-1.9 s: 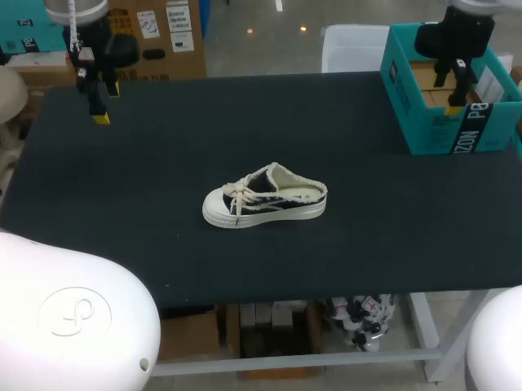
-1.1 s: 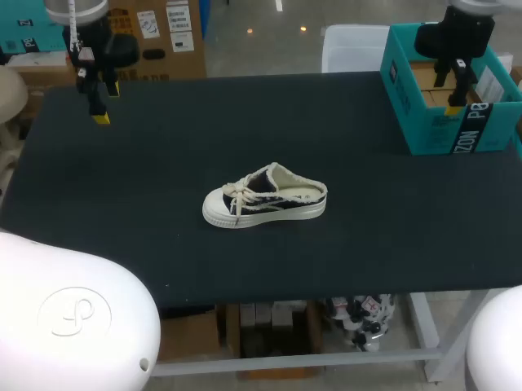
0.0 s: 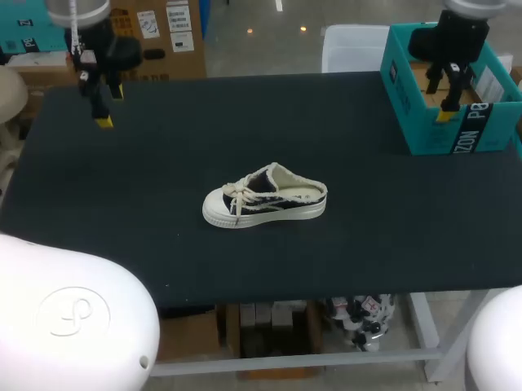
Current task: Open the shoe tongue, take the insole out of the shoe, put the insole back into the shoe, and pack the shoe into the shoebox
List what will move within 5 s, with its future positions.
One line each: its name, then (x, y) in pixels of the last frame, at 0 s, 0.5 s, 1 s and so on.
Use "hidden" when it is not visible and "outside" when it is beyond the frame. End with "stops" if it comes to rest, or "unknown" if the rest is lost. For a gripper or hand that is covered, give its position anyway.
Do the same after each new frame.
robot's left gripper: (114, 106) (127, 115) (140, 117) (152, 116) (159, 114) (163, 119) (188, 116) (190, 120) (194, 123) stops
robot's right gripper: (436, 102) (418, 124) (391, 148) (360, 169) (348, 181) (347, 181) (328, 192) (320, 193) (315, 198) (311, 201) (306, 202)

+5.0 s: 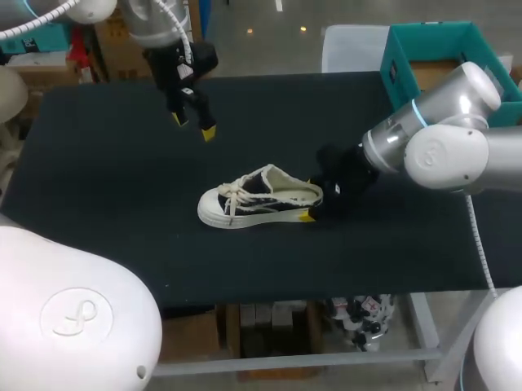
robot's left gripper: (195, 124) (200, 124) (207, 126) (217, 128) (219, 127) (239, 139) (255, 159) (260, 169) (262, 172) (244, 172) (217, 174)

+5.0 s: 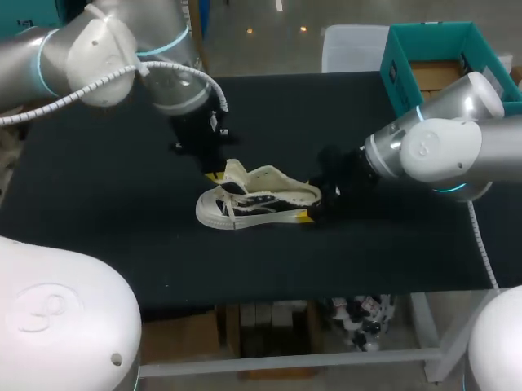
robot's left gripper: (217, 174) (226, 159) (243, 146) (244, 152) (258, 156) (269, 173) (267, 193) (266, 199) (268, 207) (269, 211) (269, 212)

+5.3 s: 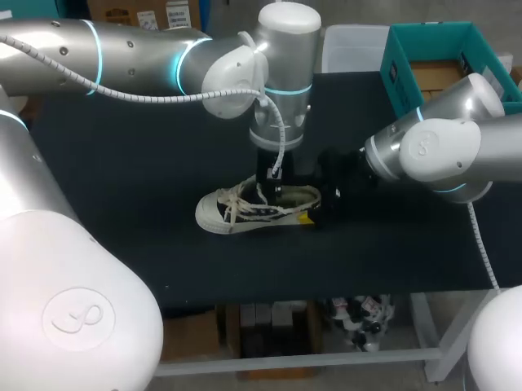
blue and cream insole: (263, 208) (263, 208) (263, 209) (264, 208) (264, 207) (265, 205) (266, 204) (268, 201) (272, 195) (277, 187) (280, 178)
robot's left gripper: (268, 213) (267, 211) (267, 213) (267, 212) (265, 210) (264, 211) (266, 207) (267, 192) (270, 183) (271, 174) (271, 167)

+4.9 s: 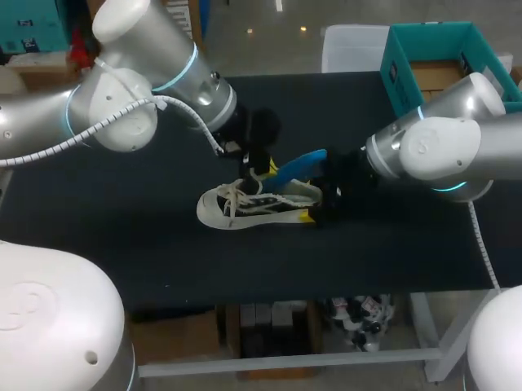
blue and cream insole: (280, 178) (280, 179) (282, 181) (284, 182) (284, 182) (287, 174) (290, 165) (290, 151) (283, 135) (260, 126) (225, 124)
robot's left gripper: (271, 169) (271, 172) (275, 175) (283, 175) (286, 180) (291, 175) (287, 168) (280, 150) (277, 129) (251, 124) (213, 124)
robot's right gripper: (305, 203) (305, 203) (305, 203) (305, 203) (305, 203) (305, 203) (305, 203) (305, 203) (306, 203) (315, 188) (311, 167)

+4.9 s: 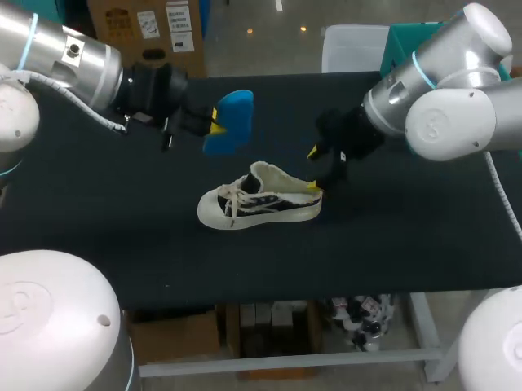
black and white canvas shoe: (259, 200) (259, 200) (259, 200) (261, 198) (267, 190) (274, 182) (279, 178) (283, 183) (284, 189) (280, 190) (278, 191)
blue and cream insole: (230, 123) (192, 128) (165, 136) (149, 143) (149, 145) (149, 146) (159, 142) (182, 134) (196, 135) (200, 139) (211, 146)
robot's left gripper: (219, 123) (180, 128) (154, 137) (137, 145) (133, 148) (135, 149) (145, 140) (173, 132) (186, 132) (189, 136) (200, 141)
robot's right gripper: (314, 170) (294, 170) (279, 175) (267, 173) (268, 175) (281, 165) (295, 157) (299, 166) (300, 174) (294, 176) (298, 167)

